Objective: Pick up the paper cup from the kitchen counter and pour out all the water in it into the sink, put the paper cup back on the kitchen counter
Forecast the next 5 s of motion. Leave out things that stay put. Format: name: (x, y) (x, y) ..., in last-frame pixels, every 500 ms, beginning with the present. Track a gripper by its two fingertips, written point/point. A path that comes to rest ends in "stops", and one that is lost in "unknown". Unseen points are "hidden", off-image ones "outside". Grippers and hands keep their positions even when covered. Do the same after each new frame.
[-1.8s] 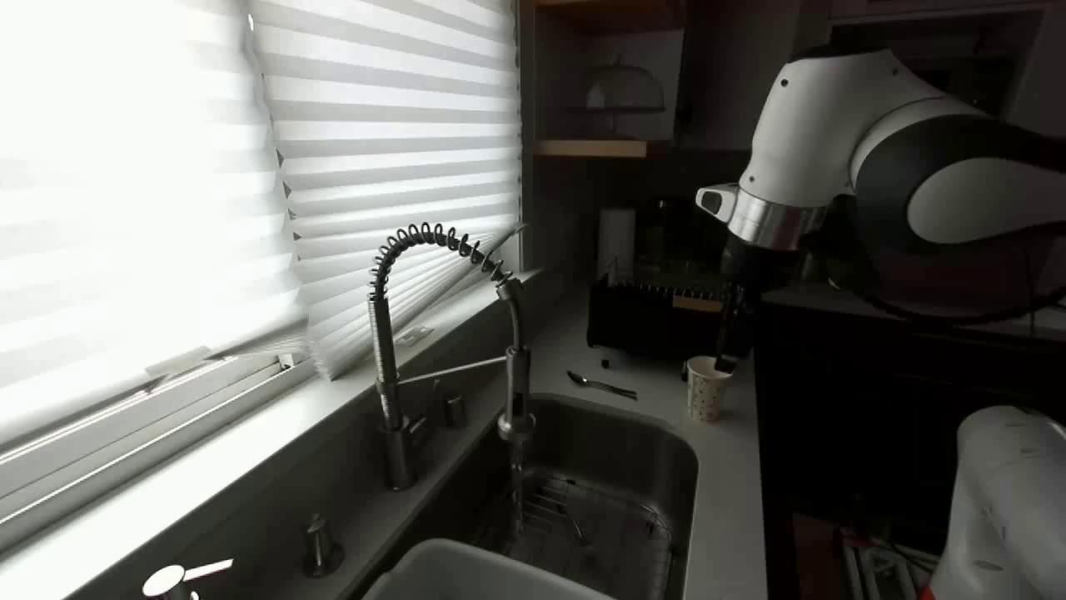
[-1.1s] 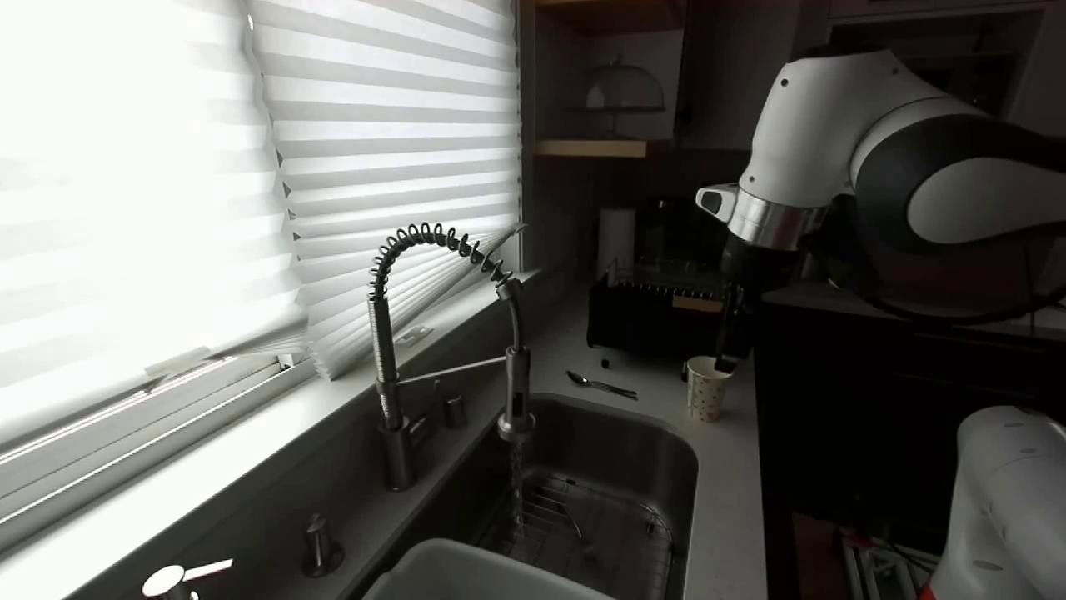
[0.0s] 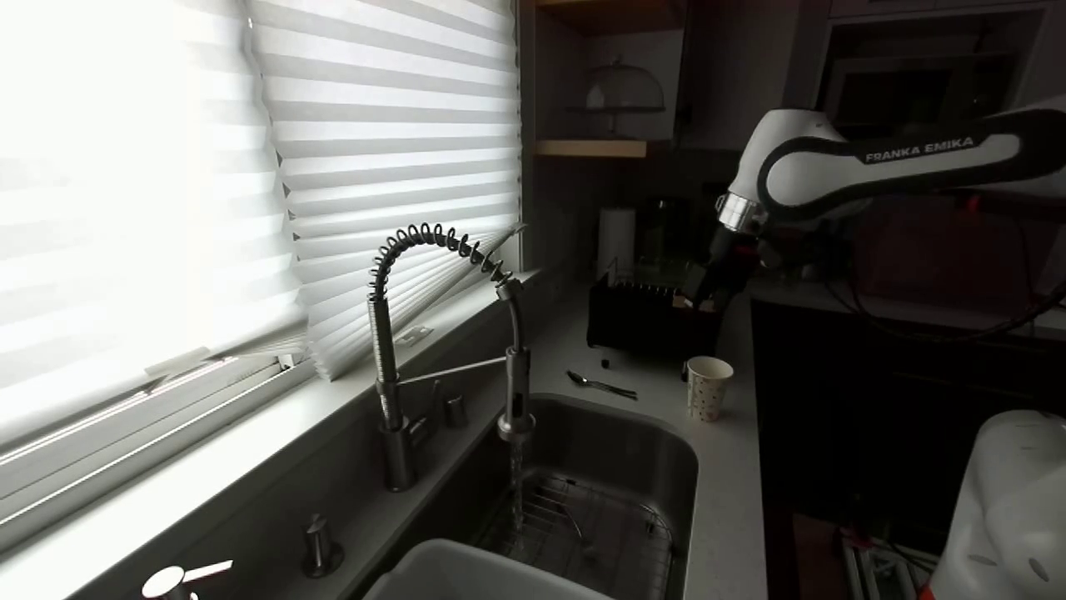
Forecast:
patterned paper cup: (708, 388) (708, 388) (708, 388) (708, 388) (704, 386) (696, 380) (680, 366) (656, 348) (655, 347) (633, 321) (608, 291)
gripper: (715, 313)/(687, 321) (733, 325)/(703, 330) (748, 345)/(719, 352) (742, 359)/(713, 365) (733, 370)/(719, 372) (722, 370)/(721, 370) (693, 349)/(692, 349) (664, 325)/(664, 326) (665, 325)/(665, 326) (641, 303)/(641, 304) (615, 268)/(615, 269)

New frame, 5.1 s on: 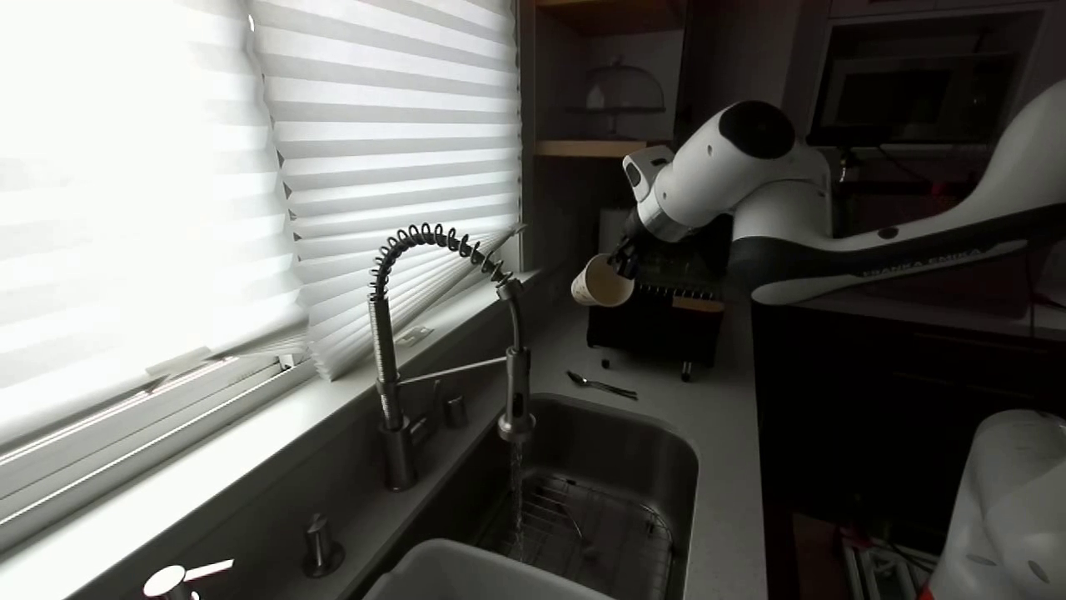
patterned paper cup: (601, 283) (599, 267) (591, 245) (585, 220) (583, 195) (591, 209) (616, 244) (649, 278) (686, 319) (725, 357) (721, 366)
gripper: (612, 260)/(611, 262) (612, 243)/(612, 245) (610, 224)/(609, 226) (608, 197)/(607, 199) (610, 176)/(609, 178) (615, 192)/(613, 193) (634, 226)/(633, 227) (662, 259)/(661, 260) (698, 300)/(697, 301) (737, 336)/(736, 337) (733, 347)/(732, 348)

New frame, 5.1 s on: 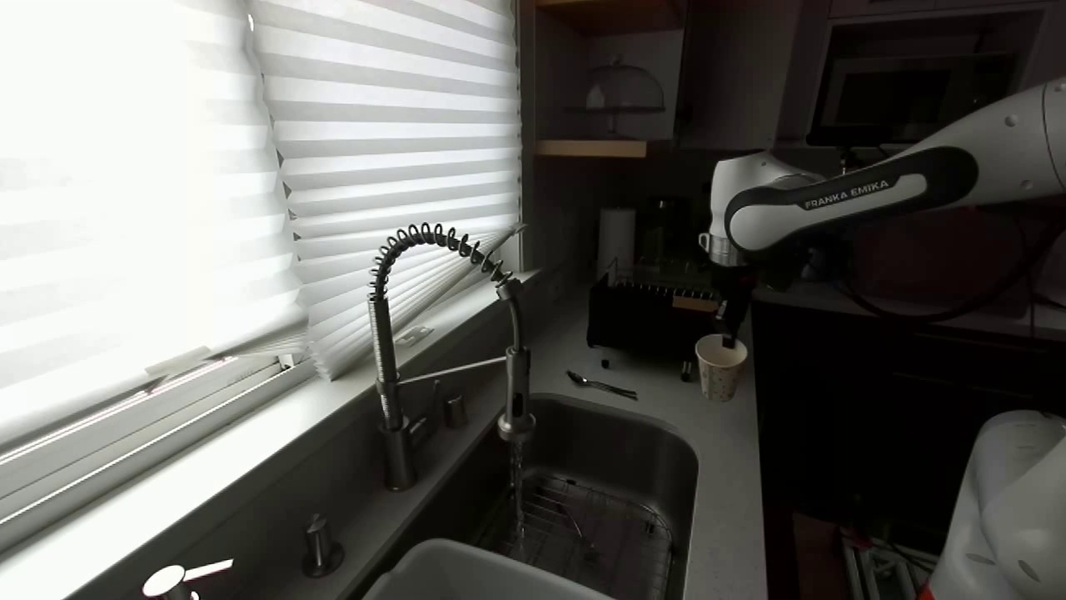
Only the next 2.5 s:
patterned paper cup: (720, 367) (709, 368) (706, 383) (705, 388) stops
gripper: (729, 346)/(729, 347) (721, 350)/(720, 351) (719, 365)/(718, 366) (719, 365)/(711, 368) (726, 327)/(702, 334) (734, 280)/(706, 292)

